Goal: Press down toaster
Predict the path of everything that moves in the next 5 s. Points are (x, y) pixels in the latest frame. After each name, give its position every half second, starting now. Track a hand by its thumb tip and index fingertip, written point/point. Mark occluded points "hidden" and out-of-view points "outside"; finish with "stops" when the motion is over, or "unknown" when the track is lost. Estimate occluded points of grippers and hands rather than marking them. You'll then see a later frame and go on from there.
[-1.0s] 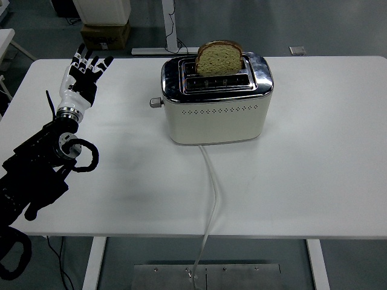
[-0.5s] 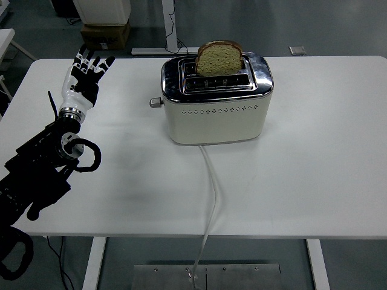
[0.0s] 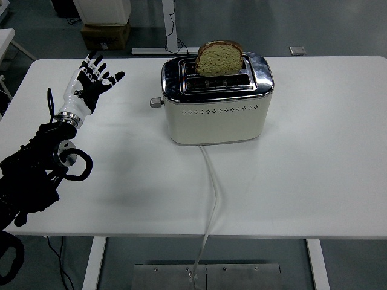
black and white robot hand: (123, 74)/(95, 51) (132, 97)/(113, 59) (137, 113)/(127, 68) (152, 118)/(149, 67) (128, 119)/(128, 66) (108, 134)/(119, 80) (111, 144)/(127, 90) (117, 146)/(134, 92) (122, 143)/(137, 90) (126, 144)/(142, 92) (129, 144)/(144, 92)

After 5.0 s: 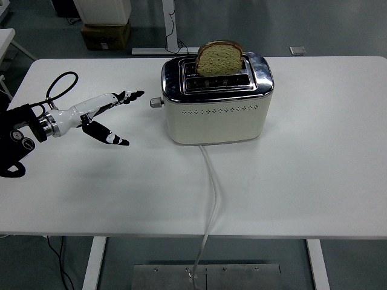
silver toaster lever: (156, 103) (156, 103) (156, 103) (157, 104) (158, 111) (160, 117) (160, 118) (158, 106) stops
slice of bread: (219, 62) (219, 62) (219, 62) (219, 64) (220, 70) (219, 77) (219, 75) (218, 62) (221, 63) stops
black and white robot hand: (129, 144)/(144, 92) (131, 144)/(147, 93) (135, 146)/(152, 95) (138, 151)/(156, 100) (140, 159)/(159, 108) (141, 166)/(159, 116) (140, 167)/(157, 118) (133, 159)/(145, 111) (117, 127)/(110, 81) (102, 85)/(76, 51) (94, 65)/(62, 44)

